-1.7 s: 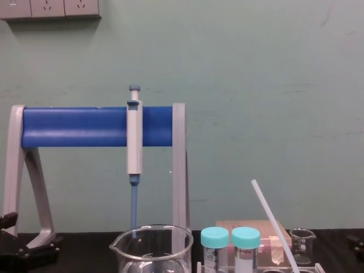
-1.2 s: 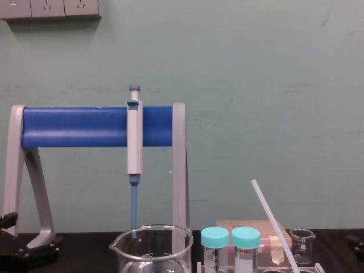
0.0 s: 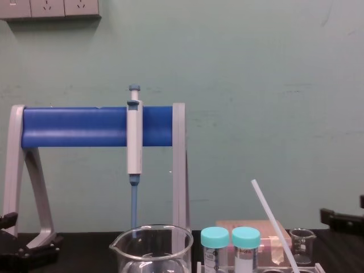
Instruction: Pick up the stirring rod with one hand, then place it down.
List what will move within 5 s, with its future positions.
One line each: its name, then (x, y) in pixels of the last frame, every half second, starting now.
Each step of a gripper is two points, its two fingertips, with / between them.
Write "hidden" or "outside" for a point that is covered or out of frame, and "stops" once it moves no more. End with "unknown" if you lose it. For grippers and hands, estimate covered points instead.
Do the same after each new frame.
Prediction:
white stirring rod: (286, 249) (286, 249) (286, 249) (286, 249) (286, 249) (286, 248) (290, 247) (288, 238) (287, 201) (297, 163) (303, 156)
right gripper: (323, 216)/(362, 201) (274, 201)/(310, 189) (247, 204)/(283, 194) (241, 208)/(277, 198) (243, 208)/(274, 199) (252, 206)/(266, 201) (259, 204)/(262, 202) (259, 193)/(263, 191) (261, 152)/(265, 150) (273, 113)/(277, 111) (279, 106)/(284, 104)

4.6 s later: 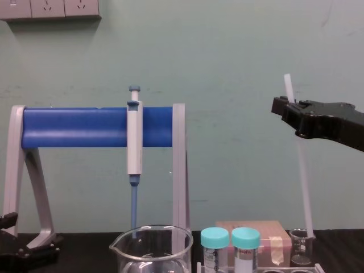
white stirring rod: (299, 156) (304, 156) (305, 157) (303, 158) (302, 159) (300, 159) (300, 159) (298, 171) (296, 184) (293, 197) (291, 212)
right gripper: (275, 105)/(280, 104) (280, 106)/(285, 104) (281, 106)/(286, 105) (279, 108)/(284, 106) (278, 109)/(283, 107) (275, 109)/(280, 107) (275, 109)/(280, 107) (274, 120)/(279, 119) (273, 132)/(278, 130) (271, 146)/(276, 144) (268, 160)/(273, 158)

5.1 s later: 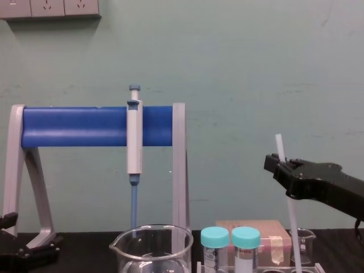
white stirring rod: (291, 214) (290, 227) (294, 235) (295, 237) (294, 239) (290, 243) (286, 247) stops
right gripper: (267, 163)/(272, 161) (267, 177)/(272, 175) (271, 185)/(275, 184) (271, 187)/(276, 186) (270, 189)/(278, 187) (263, 189)/(283, 185) (256, 190)/(288, 184) (277, 181)/(317, 176) (304, 191)/(345, 186) (318, 210)/(360, 205) (317, 208)/(359, 203)

